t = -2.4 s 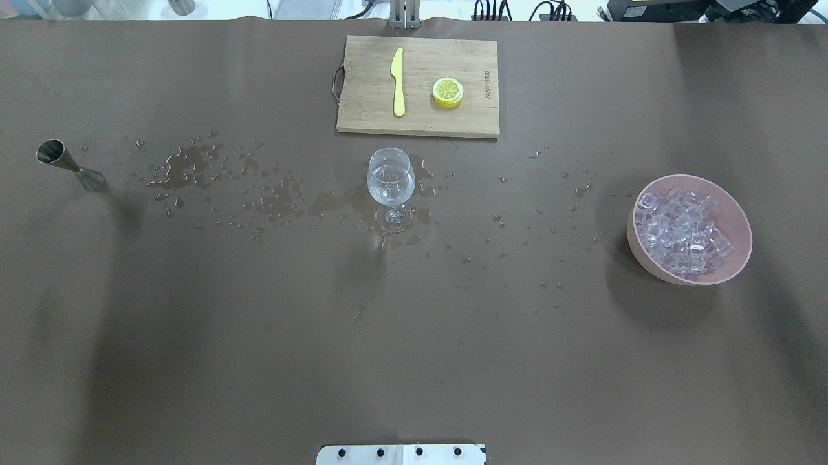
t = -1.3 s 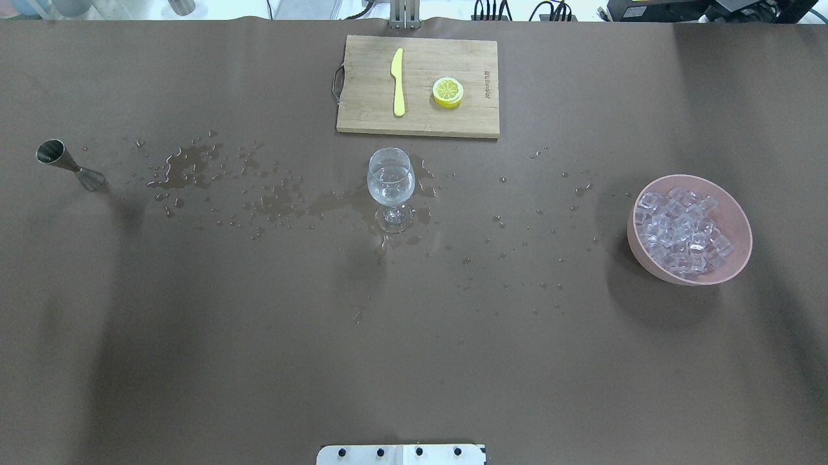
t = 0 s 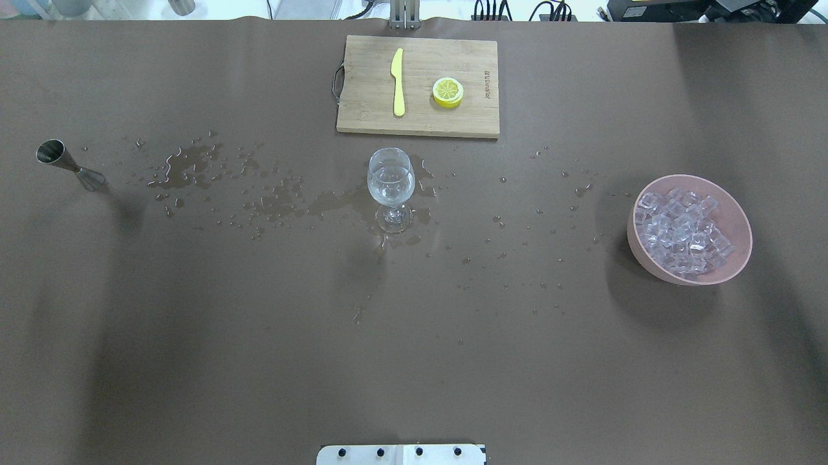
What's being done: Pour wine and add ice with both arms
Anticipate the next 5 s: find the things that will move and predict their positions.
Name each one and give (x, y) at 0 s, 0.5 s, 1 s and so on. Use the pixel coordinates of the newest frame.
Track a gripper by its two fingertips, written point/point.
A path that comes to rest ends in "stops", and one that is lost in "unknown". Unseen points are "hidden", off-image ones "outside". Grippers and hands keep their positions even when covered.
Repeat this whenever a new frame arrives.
robot's left gripper: outside outside outside outside outside/(19, 185) (15, 174)/(61, 184) (25, 162)/(71, 167) (50, 165)/(95, 169) (52, 164)/(97, 167) (57, 160)/(101, 163) (62, 159)/(104, 162)

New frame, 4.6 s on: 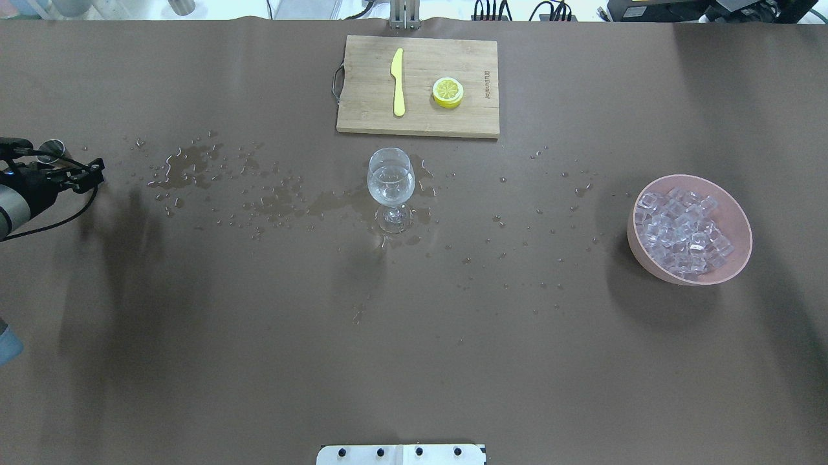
steel jigger: (70, 165) (70, 165) (74, 159) (111, 123) (158, 102) (252, 118) (316, 137) (343, 145) (349, 146) stops
robot's left gripper: (58, 159)/(102, 163) (63, 159)/(104, 162) (83, 153)/(95, 154) (120, 118)/(132, 119) (170, 97)/(184, 99) (257, 103)/(271, 109) (304, 126)/(317, 135) (331, 132)/(341, 143) (347, 134)/(355, 146) (350, 133)/(356, 146) (352, 130)/(355, 144)

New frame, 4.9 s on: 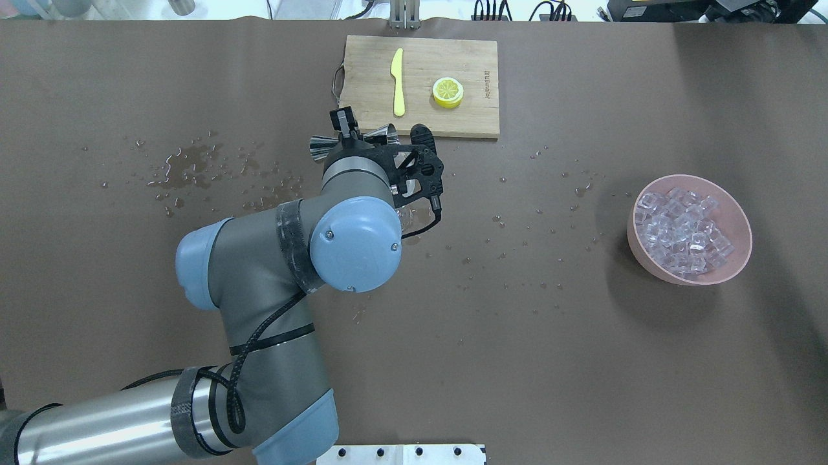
steel jigger: (354, 142) (348, 142) (341, 141) (333, 140) (279, 149) (187, 166) (95, 183) (52, 193) (52, 201) stops
robot's left gripper: (353, 130)/(357, 144) (345, 132)/(347, 146) (339, 131)/(339, 146) (340, 126)/(340, 142) (283, 121)/(291, 134) (186, 149)/(199, 157) (100, 177)/(112, 181) (66, 187)/(76, 189) (52, 187)/(79, 192) (30, 192)/(69, 201) outside/(39, 197)

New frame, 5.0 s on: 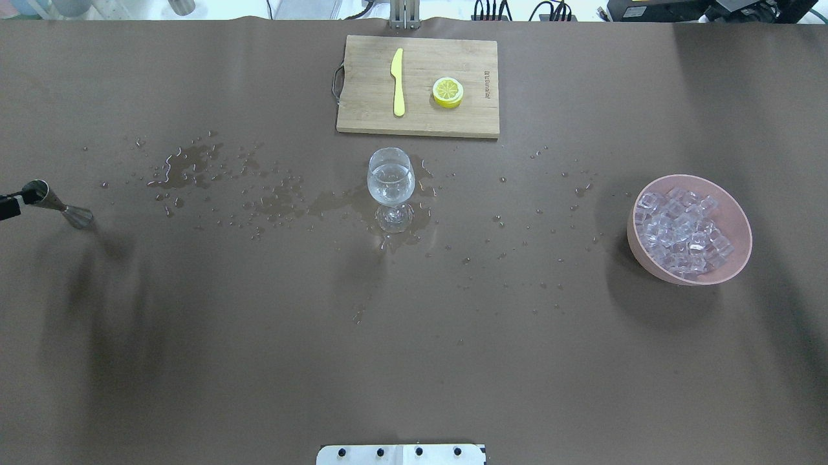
clear ice cube: (679, 242) (679, 242) (679, 242) (679, 242) (679, 242) (679, 242) (679, 242) (679, 242) (678, 239) (674, 228) (588, 194)
robot's left gripper: outside/(36, 194) outside outside outside stops
robot's right gripper: outside outside outside (773, 168)/(803, 153) (702, 199)/(736, 182) (677, 231)/(709, 212) (678, 243)/(704, 227) (672, 243)/(696, 228) (673, 240)/(691, 228) (670, 230)/(680, 224) (602, 185)/(614, 181)

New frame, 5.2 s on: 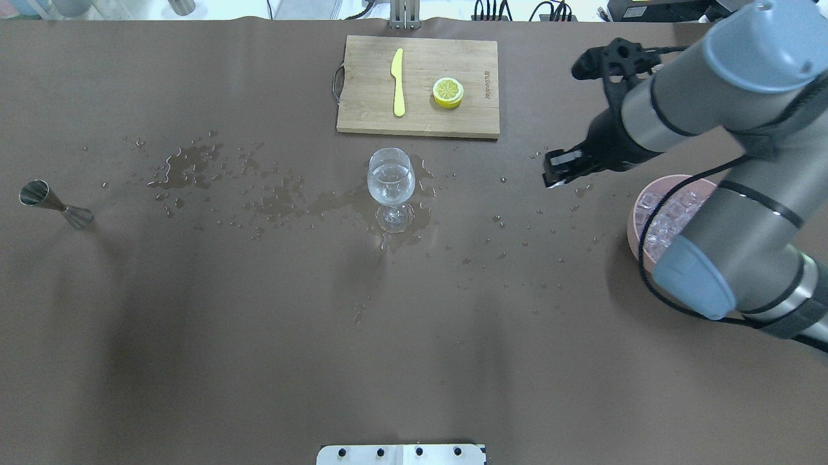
clear ice cube: (552, 181) (431, 162) (386, 158) (388, 172) (391, 180) stops
robot's right gripper: (551, 182)/(565, 178) (419, 160)/(436, 160) (376, 155)/(394, 156) (359, 150)/(411, 153) (422, 148)/(478, 149) (597, 141)/(645, 132) (770, 140)/(812, 125) outside outside outside outside

